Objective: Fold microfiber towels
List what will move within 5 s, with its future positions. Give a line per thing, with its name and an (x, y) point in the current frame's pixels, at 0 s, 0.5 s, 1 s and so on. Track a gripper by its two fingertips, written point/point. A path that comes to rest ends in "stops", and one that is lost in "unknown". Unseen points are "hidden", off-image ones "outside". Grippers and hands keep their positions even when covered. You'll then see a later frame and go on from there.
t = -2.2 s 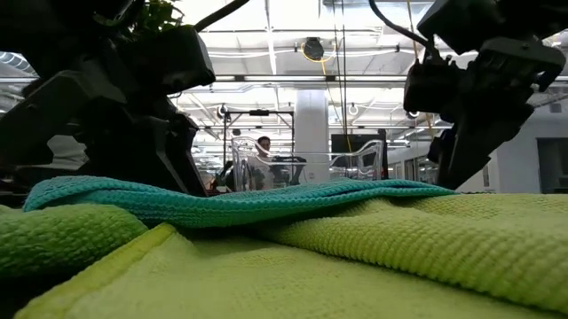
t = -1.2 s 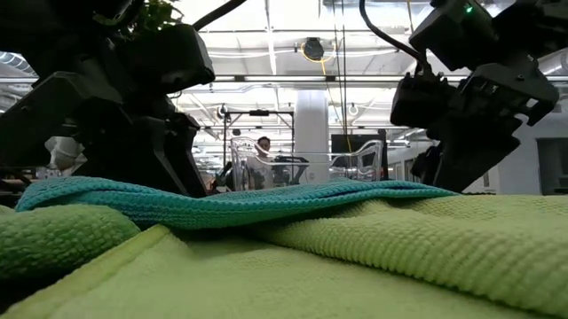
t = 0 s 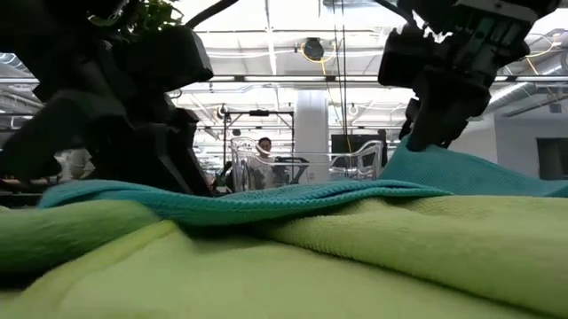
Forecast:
teal microfiber towel: (297, 191) (300, 189) (300, 189) (296, 190) (289, 193) (282, 194) (276, 195) (271, 191) (324, 130) (342, 122) (327, 139)
green microfiber towel: (67, 234) (73, 230) (73, 230) (73, 230) (73, 230) (73, 230) (73, 230) (73, 230) (73, 229) (66, 207) (66, 214)
left gripper: (202, 207)/(216, 204) (209, 204)/(222, 200) (247, 92)/(253, 89) (418, 116)/(425, 108) (490, 181)/(502, 171) (470, 212)/(483, 204) (432, 204)/(443, 198) (412, 190)/(419, 184) (470, 67)/(478, 58) (525, 40)/(535, 27) (461, 38)/(469, 23)
right gripper: (415, 152)/(406, 144) (416, 154)/(407, 145) (411, 151)/(402, 142) (403, 155)/(395, 147) (399, 162)/(392, 154) (401, 165)/(394, 157) (403, 165)/(396, 157) (408, 163)/(401, 155) (419, 118)/(411, 111) (392, 49)/(384, 39) (363, 60)/(355, 52)

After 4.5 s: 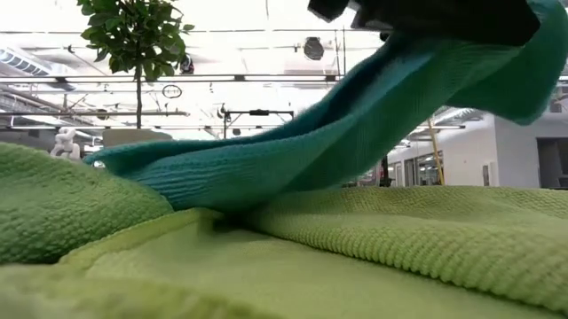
teal microfiber towel: (342, 122) (327, 139) (294, 146) (263, 151) (256, 151) (239, 158) (221, 152) (214, 162) (213, 166) (214, 173) (215, 178)
green microfiber towel: (66, 207) (66, 214) (65, 215) (64, 214) (64, 214) (63, 216) (62, 216) (62, 218) (62, 219) (62, 223) (62, 226)
left gripper: (525, 40)/(535, 27) (461, 38)/(469, 23) (379, 55)/(386, 42) (300, 75)/(305, 64) (250, 89)/(255, 76) (213, 113)/(218, 101) (187, 90)/(192, 77) (166, 26)/(172, 16) (201, 48)/(208, 35) (184, 114)/(192, 99) (160, 158)/(170, 143)
right gripper: (392, 49)/(384, 39) (363, 60)/(355, 52) (336, 82)/(329, 75) (316, 105)/(309, 99) (317, 121)/(310, 114) (307, 111)/(296, 107) (352, 101)/(327, 111) (393, 149)/(348, 155) (367, 185)/(333, 179) (354, 181)/(323, 175) (349, 174)/(319, 170)

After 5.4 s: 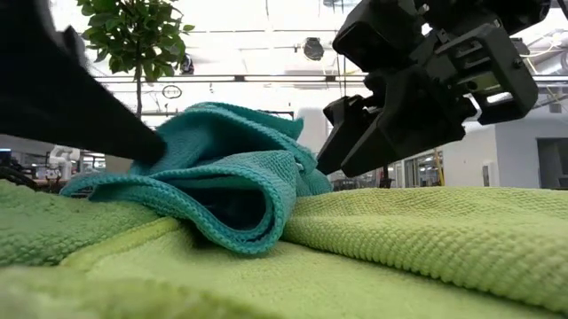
teal microfiber towel: (215, 178) (214, 177) (204, 171) (202, 176) (227, 176) (230, 175) (226, 175) (225, 177) (232, 186) (240, 194) (244, 199)
green microfiber towel: (62, 226) (62, 225) (63, 224) (65, 229) (71, 231) (73, 232) (73, 232) (73, 232) stops
left gripper: (154, 160)/(164, 144) (158, 155)/(167, 141) (130, 157)/(140, 142) (102, 188)/(111, 174) (66, 167)/(76, 153) (71, 169)/(80, 156) (87, 182)/(95, 169) (101, 189)/(108, 178) (108, 178)/(116, 166) (115, 166)/(124, 155) (122, 159)/(132, 148)
right gripper: (349, 175)/(320, 172) (337, 187)/(317, 179) (316, 194)/(307, 185) (309, 196)/(303, 187) (323, 201)/(316, 192) (327, 201)/(320, 193) (328, 200)/(321, 193) (330, 194)/(323, 187) (335, 167)/(328, 158) (340, 139)/(333, 130) (329, 128)/(321, 114)

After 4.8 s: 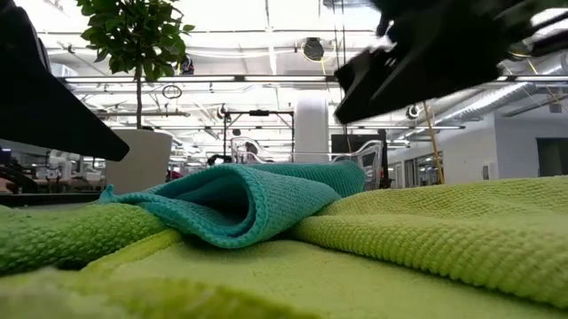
teal microfiber towel: (244, 199) (244, 199) (244, 199) (244, 199) (260, 197) (276, 195) (294, 189) (315, 166) (313, 133) (317, 125) (321, 114)
lime microfiber towel: (358, 251) (358, 251) (358, 251) (358, 251) (367, 251) (376, 251) (385, 251) (390, 254) stops
green microfiber towel: (73, 237) (73, 237) (73, 237) (73, 237) (77, 236) (81, 235) (85, 235) (88, 235) (94, 234) stops
left gripper: (119, 159)/(129, 148) (128, 158)/(137, 147) (137, 157)/(145, 147) (146, 156)/(154, 146) (146, 159)/(154, 150) (147, 162)/(154, 154) (154, 167)/(162, 157) (186, 179)/(195, 160) (202, 195)/(214, 172) (202, 188)/(217, 158) (218, 182)/(233, 156)
right gripper: (343, 123)/(335, 113) (307, 136)/(299, 116) (271, 149)/(263, 118) (234, 162)/(226, 121) (276, 170)/(268, 139) (317, 177)/(309, 157) (352, 175)/(344, 163) (357, 123)/(349, 112) (348, 43)/(340, 32) (348, 33)/(341, 24) (343, 18)/(335, 13)

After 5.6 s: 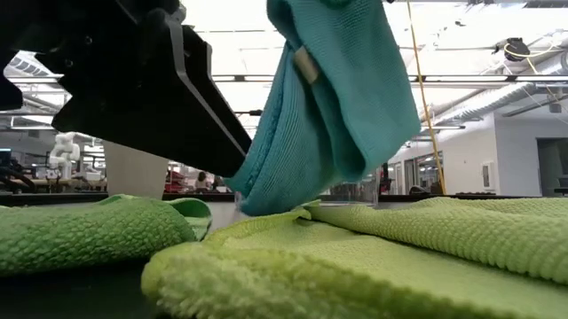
teal microfiber towel: (327, 102) (319, 105) (312, 89) (316, 86) (319, 83) (319, 81) (314, 78) (311, 79) (307, 100) (312, 125) (341, 141)
left gripper: (238, 175)/(252, 154) (255, 120)/(264, 109) (275, 141)/(283, 131) (261, 113)/(269, 104) (248, 85)/(254, 77) (243, 61)/(249, 53) (252, 40)/(259, 33) (262, 32)/(268, 27) (262, 55)/(268, 50) (268, 66)/(275, 61) (298, 69)/(305, 63)
right gripper: (335, 0)/(328, 0) (338, 2)/(331, 0) (330, 0)/(323, 0) (340, 0)/(333, 0) (349, 0)/(342, 0) (354, 1)/(347, 0) (351, 2)/(345, 0) (354, 5)/(348, 1) (346, 33)/(340, 24) (349, 86)/(343, 76) (393, 132)/(387, 121)

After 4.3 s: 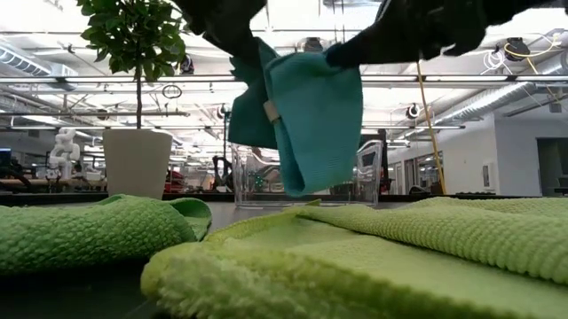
teal microfiber towel: (300, 117) (330, 136) (347, 144) (346, 151) (351, 146) (357, 146) (368, 152) (387, 162) (389, 158) stops
left gripper: (257, 66)/(263, 60) (286, 68)/(292, 62) (309, 76)/(315, 70) (313, 91)/(319, 85) (326, 77)/(333, 71) (319, 73)/(326, 66) (341, 108)/(349, 100) (359, 115)/(366, 108) (372, 103)/(379, 96) (364, 105)/(372, 98) (332, 122)/(340, 113)
right gripper: (331, 65)/(325, 55) (375, 118)/(370, 107) (398, 120)/(393, 110) (382, 74)/(377, 66) (341, 91)/(337, 82) (332, 139)/(328, 130) (348, 138)/(343, 129) (380, 163)/(375, 155) (390, 168)/(385, 159) stops

